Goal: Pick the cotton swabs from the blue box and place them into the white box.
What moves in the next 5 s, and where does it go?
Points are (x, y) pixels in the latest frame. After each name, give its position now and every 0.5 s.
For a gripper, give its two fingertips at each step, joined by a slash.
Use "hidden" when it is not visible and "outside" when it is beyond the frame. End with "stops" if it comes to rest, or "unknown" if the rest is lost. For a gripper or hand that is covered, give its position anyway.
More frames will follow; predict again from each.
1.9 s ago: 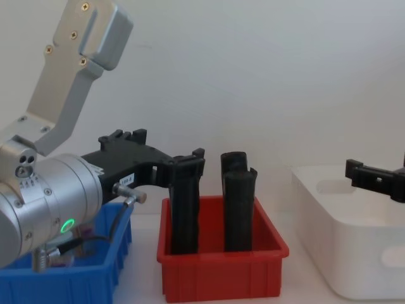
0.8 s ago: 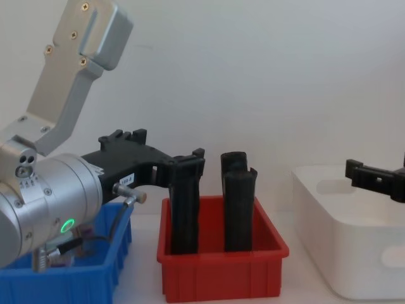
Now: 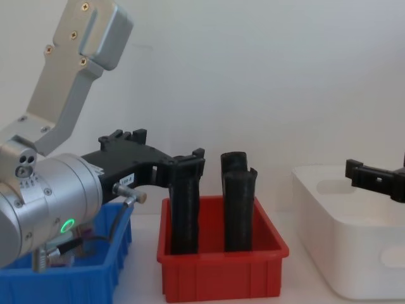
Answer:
cotton swab jar with light blue lid: (56, 257) (56, 257) (56, 257) (56, 257) (56, 257) (56, 257) (56, 257) (56, 257) (57, 256) (59, 248) (73, 221)
left gripper: (199, 158)/(140, 138) (196, 158)/(138, 138) (171, 164)/(116, 149) (137, 177)/(83, 166) (109, 193)/(55, 186) (91, 212)/(38, 206) (84, 227)/(31, 221) (82, 235)/(30, 230) (78, 238)/(38, 235) (78, 231)/(43, 228) (93, 198)/(58, 194)

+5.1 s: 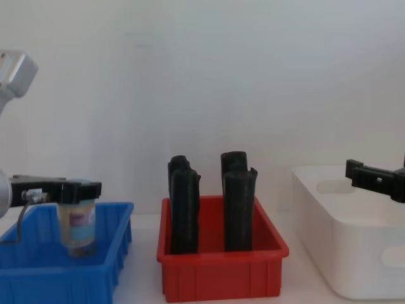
cotton swab jar with light blue lid: (77, 214) (111, 176) (151, 157) (176, 148) (180, 147) (183, 146) (187, 145) stops
left gripper: (97, 190)/(61, 186) (131, 150)/(97, 147) (170, 125)/(139, 124) (196, 114)/(166, 115) (199, 112)/(169, 113) (203, 110)/(172, 112) (206, 108)/(175, 110) (206, 108)/(175, 110) (206, 108)/(175, 110) (208, 109)/(175, 110) (213, 108)/(167, 106)
right gripper: (351, 169)/(404, 158) (351, 169)/(404, 158) (351, 169)/(404, 158) (351, 169)/(404, 158) (301, 170)/(353, 154) (251, 170)/(301, 150) (201, 171)/(249, 147) (175, 172)/(222, 147) (162, 169)/(206, 148) (159, 163)/(192, 149) (161, 161)/(193, 148)

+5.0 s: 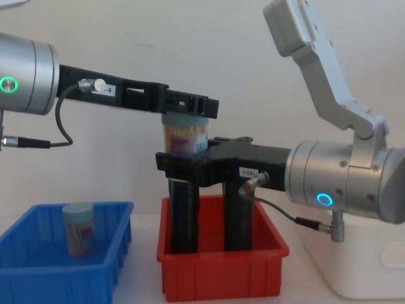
cotton swab jar with light blue lid: (185, 143) (220, 134) (282, 127) (349, 129) (376, 175) (392, 232) (398, 250) (400, 258) stops
left gripper: (213, 108)/(167, 106) (213, 108)/(167, 106) (213, 108)/(167, 106) (213, 108)/(167, 106) (213, 108)/(167, 106) (213, 108)/(167, 106) (213, 108)/(167, 106) (212, 111)/(166, 108) (209, 126)/(162, 118) (206, 141)/(157, 127) (202, 154)/(147, 135)
right gripper: (161, 161)/(193, 148) (195, 155)/(228, 143) (257, 146)/(291, 137) (322, 145)/(358, 138) (353, 167)/(385, 159) (374, 194)/(402, 186) (376, 187)/(404, 178) (374, 174)/(404, 164) (372, 172)/(404, 162) (371, 170)/(404, 160) (363, 172)/(404, 161)

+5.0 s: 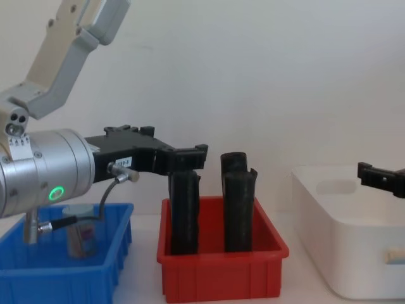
black roll of bags: (239, 223) (239, 223) (239, 223) (239, 223) (239, 223) (239, 223) (239, 223) (239, 223) (239, 223) (238, 220) (242, 203)
left gripper: (202, 154)/(147, 135) (199, 158)/(140, 138) stops
right gripper: (363, 172)/(404, 161) (353, 170)/(404, 159) (351, 169)/(404, 158) (346, 173)/(401, 162) (328, 180)/(382, 168) (293, 191)/(342, 175) (257, 202)/(302, 183) (234, 208)/(275, 189) (219, 210)/(259, 193) (216, 203)/(246, 192) (223, 183)/(252, 174)

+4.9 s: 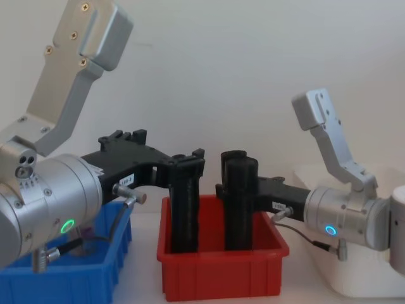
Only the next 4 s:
black roll of bags: (240, 211) (252, 172) (281, 131) (325, 111) (368, 123) (384, 180) (359, 228) (350, 250) (350, 250)
right gripper: (220, 191)/(249, 181) (235, 151)/(265, 146) (263, 108)/(295, 106) (306, 87)/(342, 85) (350, 98)/(386, 96) (365, 123)/(402, 119) (359, 137)/(404, 132) (356, 141)/(404, 134) (356, 141)/(404, 135)

